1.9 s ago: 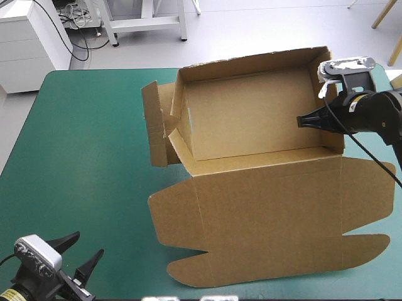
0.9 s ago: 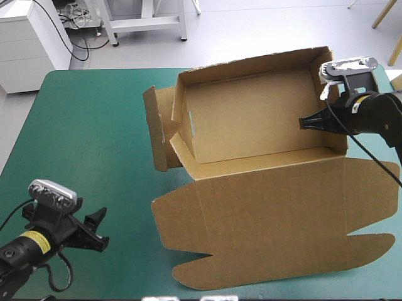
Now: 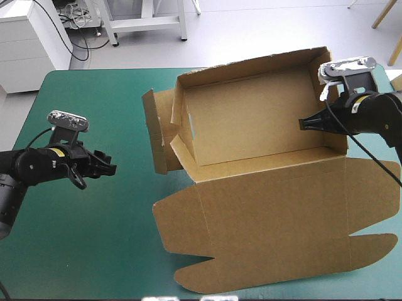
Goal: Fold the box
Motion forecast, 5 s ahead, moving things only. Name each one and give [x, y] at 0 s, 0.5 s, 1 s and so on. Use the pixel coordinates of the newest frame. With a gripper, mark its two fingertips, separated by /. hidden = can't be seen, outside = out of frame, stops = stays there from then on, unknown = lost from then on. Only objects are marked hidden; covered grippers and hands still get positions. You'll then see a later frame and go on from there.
brown cardboard box: [267, 174] [267, 174] [266, 175] [265, 176] [262, 178] [252, 174] [239, 174] [227, 182] [220, 191] [218, 200] [219, 201]
left gripper: [98, 152]/[111, 157] [116, 143]/[117, 146] [138, 140]/[138, 143] [160, 137]/[160, 141] [175, 131]/[175, 135] [174, 122]/[174, 126] [172, 120]/[174, 124] [168, 124]/[171, 127] [163, 128]/[165, 132] [161, 135]/[163, 138] [165, 136]/[166, 139]
right gripper: [321, 115]/[327, 114] [321, 115]/[327, 114] [317, 115]/[323, 114] [313, 115]/[319, 114] [309, 115]/[314, 114] [299, 113]/[305, 112] [285, 115]/[290, 113] [270, 120]/[276, 119] [261, 126]/[267, 125] [257, 132]/[262, 131] [257, 135]/[262, 135]

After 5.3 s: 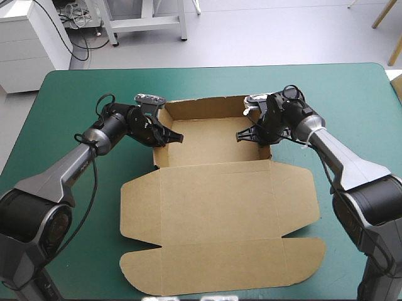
brown cardboard box: [219, 201] [219, 199] [219, 198] [219, 198] [219, 198] [219, 198] [224, 198] [254, 188] [314, 173] [348, 171] [352, 173]
left gripper: [167, 135]/[168, 139] [171, 136]/[171, 139] [168, 124]/[167, 127] [149, 99]/[148, 103] [116, 144]/[125, 152] [96, 216]/[104, 221] [91, 237]/[94, 240] stops
right gripper: [256, 137]/[261, 137] [251, 139]/[257, 137] [254, 119]/[259, 118] [261, 106]/[267, 106] [259, 110]/[272, 109] [254, 122]/[268, 120] [258, 128]/[267, 125] [293, 126]/[297, 125] [339, 122]/[344, 122] outside outside

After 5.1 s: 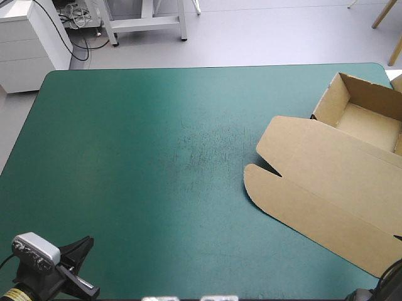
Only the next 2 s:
right gripper: outside outside [371, 88]/[398, 89] [347, 170]/[376, 168] [342, 214]/[373, 212]

